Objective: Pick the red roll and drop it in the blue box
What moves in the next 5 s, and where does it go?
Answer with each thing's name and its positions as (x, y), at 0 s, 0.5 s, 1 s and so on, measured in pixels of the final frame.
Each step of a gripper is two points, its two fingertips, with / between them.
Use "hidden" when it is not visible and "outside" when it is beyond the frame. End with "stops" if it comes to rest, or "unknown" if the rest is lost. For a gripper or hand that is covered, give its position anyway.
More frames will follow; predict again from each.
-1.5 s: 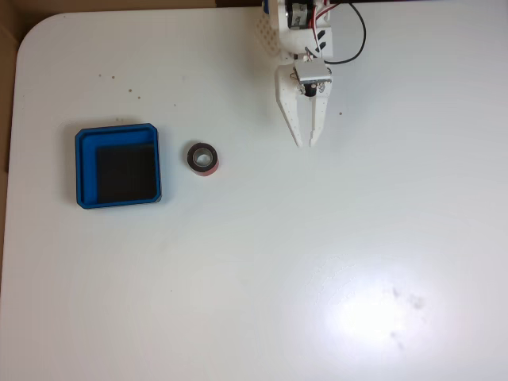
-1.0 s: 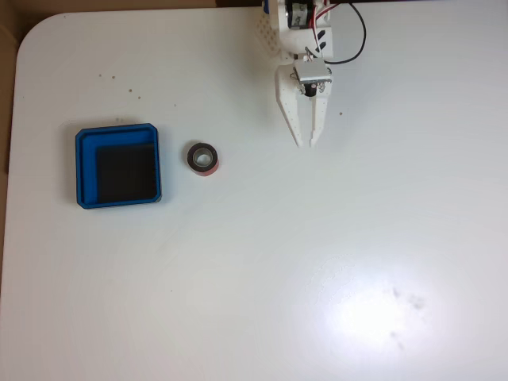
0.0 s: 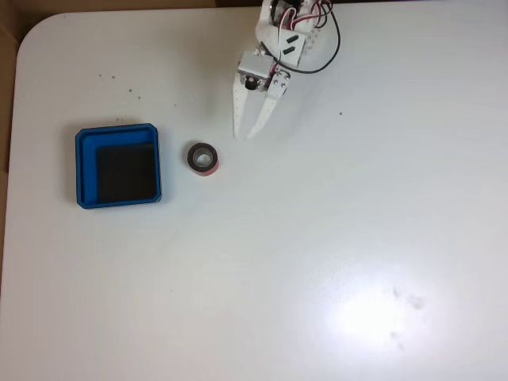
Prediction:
red tape roll: (203, 160) (203, 160) (203, 160) (203, 160) (203, 160) (204, 159) (205, 158) (206, 157) (206, 157) (198, 151) (181, 149)
gripper: (239, 135)/(239, 135) (227, 141)/(227, 141) (198, 155)/(198, 155) (163, 162)/(169, 173) (167, 154)/(173, 172) (173, 151)/(177, 170) (175, 149)/(179, 169) (180, 148)/(183, 168) (181, 148)/(184, 167) (181, 148)/(181, 149) (163, 145)/(163, 146)

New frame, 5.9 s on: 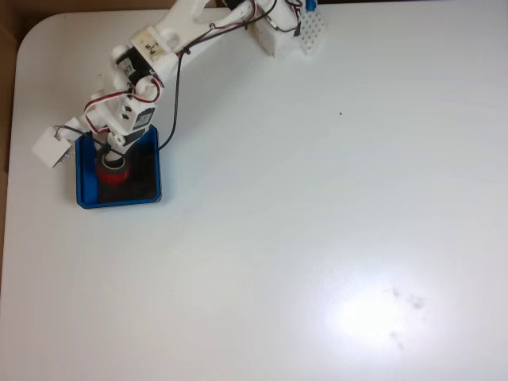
gripper: (98, 155)/(98, 157) (99, 154)/(98, 156) (98, 155)/(97, 164) (90, 142)/(89, 152) (134, 113)/(134, 122) (187, 115)/(190, 122) (222, 135)/(229, 139) (284, 149)/(295, 149) (300, 149)/(311, 148) (303, 149)/(310, 148) (303, 148)/(305, 147)

